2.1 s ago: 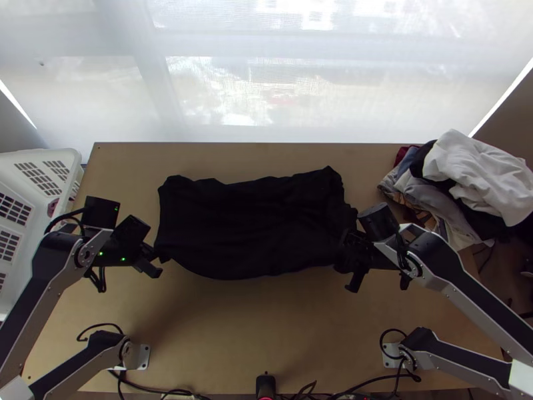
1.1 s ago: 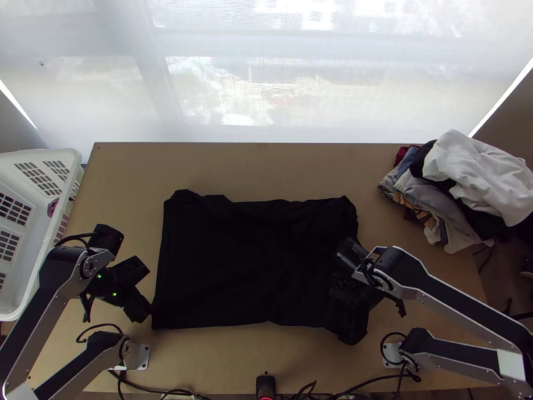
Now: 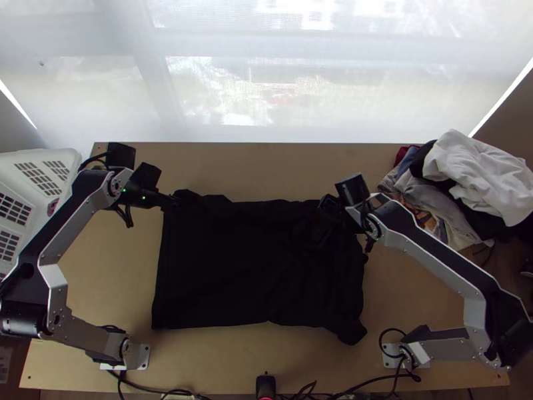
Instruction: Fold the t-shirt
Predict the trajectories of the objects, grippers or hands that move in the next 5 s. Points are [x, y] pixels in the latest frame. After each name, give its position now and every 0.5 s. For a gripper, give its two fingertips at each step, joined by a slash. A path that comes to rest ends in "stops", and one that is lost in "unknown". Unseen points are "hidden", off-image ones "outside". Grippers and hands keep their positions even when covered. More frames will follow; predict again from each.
robot's left gripper: [164, 201]/[184, 209] [164, 195]/[184, 201] [158, 193]/[180, 199] [162, 191]/[183, 196] [181, 192]/[201, 196] [182, 197]/[202, 201] [175, 196]/[195, 200] [183, 198]/[183, 198] [176, 194]/[176, 194] [161, 187]/[161, 187] [156, 181]/[156, 181]
robot's right gripper: [311, 235]/[327, 209] [297, 243]/[310, 220] [293, 247]/[302, 230] [297, 232]/[297, 232] [300, 228]/[300, 228] [302, 227]/[302, 226] [304, 227]/[304, 227] [305, 227]/[305, 227] [306, 225]/[306, 225] [313, 212]/[313, 212] [319, 203]/[319, 203]

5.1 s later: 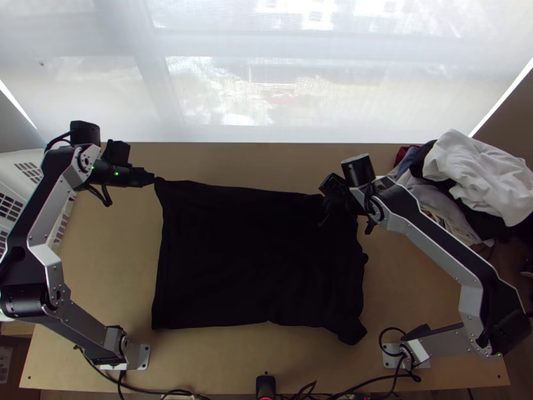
black t-shirt: [259, 258] [259, 260] [261, 264] [262, 269] stops
robot's left gripper: [156, 181]/[156, 181] [156, 190]/[156, 190] [156, 208]/[156, 208] [158, 232]/[158, 232] [160, 249]/[160, 249] [158, 263]/[168, 265] [145, 284]/[162, 293] [143, 305]/[159, 317] [155, 308]/[164, 314] [165, 298]/[165, 298] [167, 275]/[167, 275]
robot's right gripper: [321, 200]/[321, 200] [329, 196]/[329, 196] [335, 218]/[335, 218] [335, 239]/[335, 239] [336, 261]/[336, 261] [330, 273]/[341, 252] [327, 263]/[343, 236] [335, 266]/[352, 238] [340, 271]/[358, 241] [350, 318]/[357, 284] [362, 347]/[363, 312]

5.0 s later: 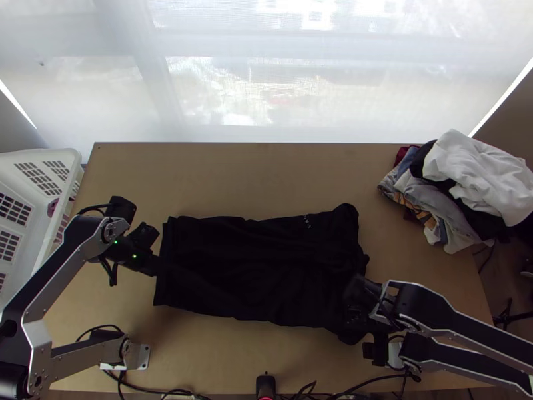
black t-shirt: [266, 269] [265, 269] [265, 268] [262, 266] [258, 261] [255, 259] [254, 260] [254, 260] [254, 260] [255, 256] [256, 251]
robot's left gripper: [167, 275]/[167, 275] [167, 272]/[167, 272] [166, 271]/[166, 271] [162, 273]/[162, 273] [158, 272]/[158, 272] [164, 286]/[165, 287] [150, 288]/[170, 300] [148, 302]/[165, 318] [154, 313]/[163, 323] [161, 319]/[161, 319] [153, 293]/[153, 293]
robot's right gripper: [362, 347]/[363, 312] [359, 349]/[358, 323] [346, 334]/[346, 333] [344, 308]/[344, 308] [348, 286]/[349, 286] [349, 277]/[349, 277] [348, 281]/[348, 280] [348, 282]/[348, 282] [348, 281]/[348, 281] [348, 280]/[348, 280] [349, 266]/[349, 265]

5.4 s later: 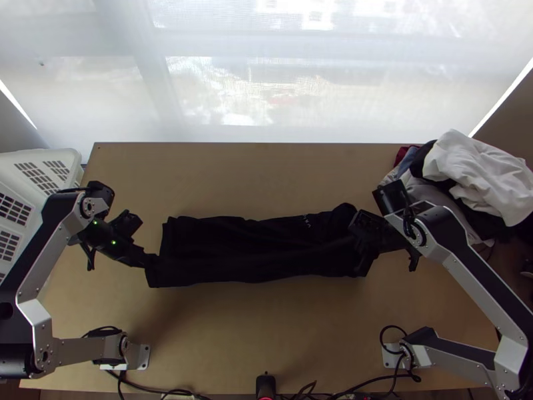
black t-shirt: [257, 248] [261, 243] [262, 238] [263, 237] [263, 236] [263, 236] [263, 237] [263, 237] [264, 235] [264, 234] [268, 231]
robot's left gripper: [149, 268]/[149, 268] [156, 231]/[156, 231] [164, 216]/[164, 216] [170, 213]/[170, 213] [167, 214]/[177, 216] [151, 226]/[174, 231] [152, 234]/[176, 239] [156, 233]/[180, 237] [164, 239]/[188, 242] [187, 243]/[192, 243] [193, 216]/[195, 216]
robot's right gripper: [350, 248]/[350, 248] [345, 227]/[345, 226] [346, 217]/[346, 217] [345, 216]/[345, 215] [339, 223]/[353, 208] [326, 205]/[344, 183] [296, 240]/[310, 214] [290, 254]/[301, 228] [291, 257]/[302, 231] [295, 259]/[306, 235] [299, 263]/[310, 240]

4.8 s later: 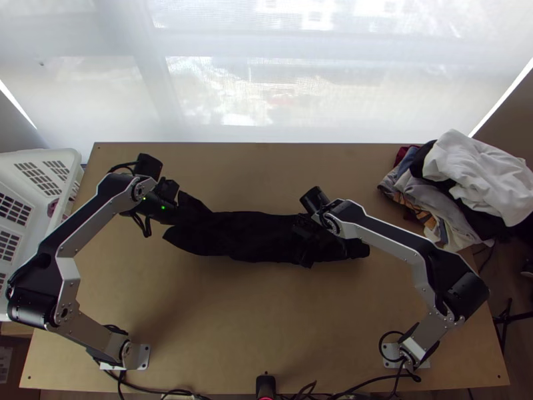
black t-shirt: [265, 233] [274, 227] [283, 220] [287, 218] [289, 217] [296, 221] [303, 224] [313, 227] [319, 229] [321, 232] [321, 233]
robot's left gripper: [192, 227]/[193, 227] [201, 201]/[202, 201] [226, 190]/[227, 190] [234, 186]/[236, 186] [241, 184]/[242, 184] [256, 193]/[257, 194] [276, 198]/[278, 199] [313, 206]/[314, 207] [338, 212]/[339, 213] [341, 225]/[350, 231] [295, 197]/[315, 206]
robot's right gripper: [297, 261]/[309, 238] [300, 260]/[312, 237] [306, 237]/[321, 211] [288, 241]/[301, 214] [273, 251]/[284, 227] [277, 243]/[290, 220] [311, 215]/[330, 192] [341, 218]/[363, 197] [354, 220]/[379, 202] [356, 223]/[381, 205] [344, 228]/[366, 208]

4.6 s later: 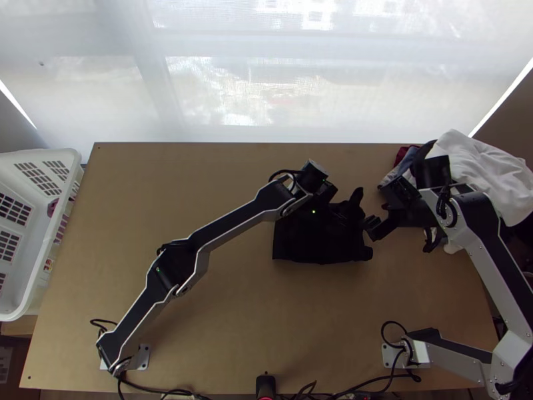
black t-shirt: [321, 233] [321, 233] [321, 233] [322, 234] [323, 234] [324, 234] [324, 234] [324, 234] [324, 233] [322, 228] [338, 208]
robot's left gripper: [337, 221]/[352, 232] [285, 200]/[305, 209] [279, 219]/[298, 230] [272, 224]/[291, 236] [263, 226]/[281, 239] [263, 210]/[282, 223] [262, 207]/[282, 221] [264, 209]/[284, 224] [264, 210]/[284, 225] [263, 212]/[283, 226] [257, 208]/[277, 223]
robot's right gripper: [356, 224]/[381, 206] [335, 223]/[356, 203] [322, 229]/[340, 209] [346, 247]/[365, 227] [331, 232]/[350, 211] [323, 243]/[340, 223] [325, 251]/[338, 223] [319, 264]/[329, 234] [314, 268]/[322, 240] [313, 246]/[316, 238] [328, 210]/[330, 208]

